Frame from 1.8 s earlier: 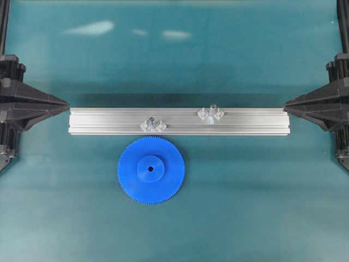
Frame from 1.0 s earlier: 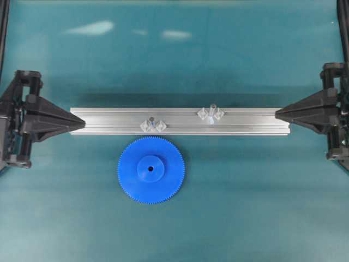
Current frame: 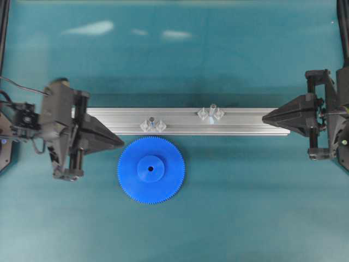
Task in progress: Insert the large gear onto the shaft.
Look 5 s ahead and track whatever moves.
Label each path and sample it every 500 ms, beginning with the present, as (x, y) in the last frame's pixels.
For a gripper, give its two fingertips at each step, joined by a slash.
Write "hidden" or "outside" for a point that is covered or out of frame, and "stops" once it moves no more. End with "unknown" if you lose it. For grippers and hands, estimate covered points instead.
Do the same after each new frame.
left gripper: (124, 142)/(124, 145) (135, 150)/(135, 152) (143, 156)/(143, 159) (146, 159)/(146, 162) (149, 161)/(148, 166) (151, 163)/(150, 169) (152, 161)/(151, 173) (152, 157)/(151, 178) (153, 154)/(151, 184) stops

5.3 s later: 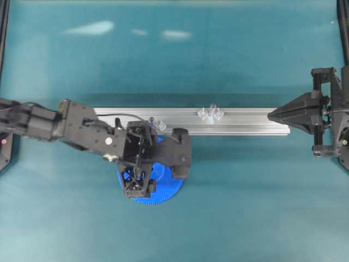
large blue gear: (151, 170) (150, 169) (149, 169) (149, 169) (149, 169) (149, 170) (149, 170) (156, 162) (171, 143) (183, 129) (198, 121)
left gripper: (152, 154)/(149, 183) (151, 155)/(149, 182) (150, 155)/(149, 182) (150, 155)/(149, 182) (150, 155)/(149, 182) (150, 156)/(148, 183) (150, 157)/(147, 184) (158, 148)/(155, 176) (172, 128)/(171, 157) (183, 114)/(184, 144) (198, 106)/(199, 135)

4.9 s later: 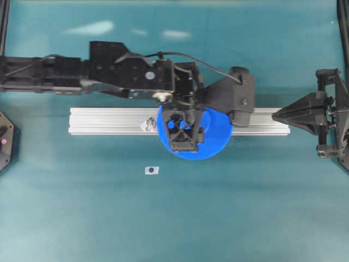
large blue gear: (195, 122) (207, 117) (216, 114) (216, 110) (214, 106) (213, 105) (214, 105) (214, 105) (213, 109) (212, 112) (212, 112)
left gripper: (194, 108)/(195, 136) (207, 102)/(208, 131) (215, 99)/(217, 127) (216, 95)/(218, 123) (213, 92)/(216, 119) (212, 91)/(214, 119) (213, 91)/(215, 119) (213, 90)/(215, 119) (214, 90)/(216, 119) stops

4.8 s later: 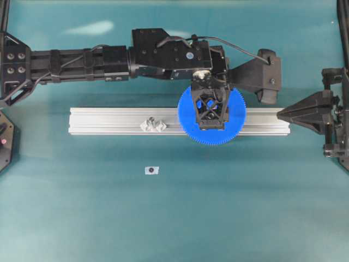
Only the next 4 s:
left gripper: (215, 89)/(218, 120) (215, 89)/(218, 120) (216, 100)/(217, 132) (205, 100)/(206, 132) (194, 100)/(195, 132) (174, 99)/(175, 131) (164, 98)/(166, 130) (167, 95)/(170, 127) (169, 93)/(173, 125)

